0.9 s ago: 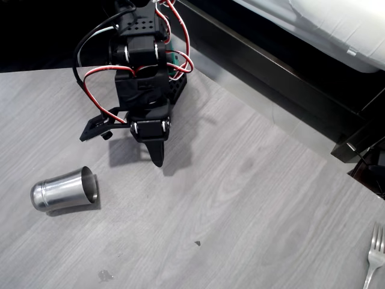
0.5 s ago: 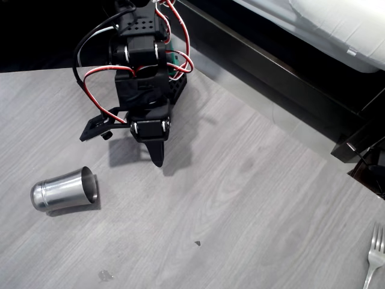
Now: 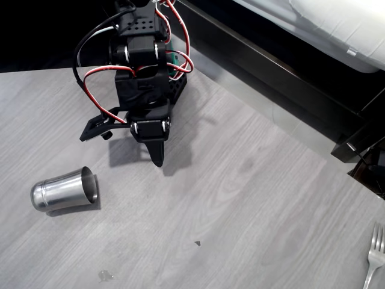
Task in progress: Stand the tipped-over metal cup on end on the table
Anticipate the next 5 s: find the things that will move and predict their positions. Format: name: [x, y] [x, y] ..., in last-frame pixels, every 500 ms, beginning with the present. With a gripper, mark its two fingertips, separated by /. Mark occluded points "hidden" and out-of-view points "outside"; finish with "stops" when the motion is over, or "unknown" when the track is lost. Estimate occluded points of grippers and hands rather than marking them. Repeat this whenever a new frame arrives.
metal cup: [65, 190] [65, 190] [65, 190] [65, 190] [65, 190] [65, 190] [65, 190] [65, 193] [74, 221] [85, 246] [108, 256]
gripper: [160, 166]/[159, 166] [160, 166]/[159, 166] [134, 167]/[134, 167] [34, 173]/[34, 174] [34, 173]/[29, 193] [44, 179]/[40, 212] [50, 184]/[48, 216] [54, 188]/[53, 208] [7, 223]/[8, 244] [64, 255]/[90, 261] [94, 263]/[118, 268]

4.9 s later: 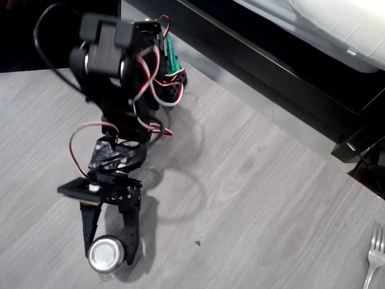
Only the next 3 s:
metal cup: [107, 255] [114, 259] [117, 261] stops
gripper: [91, 261]/[115, 266] [98, 262]/[123, 267] [69, 250]/[108, 256] [126, 209]/[126, 210] [151, 183]/[151, 183] [152, 167]/[152, 167] [152, 167]/[152, 167]

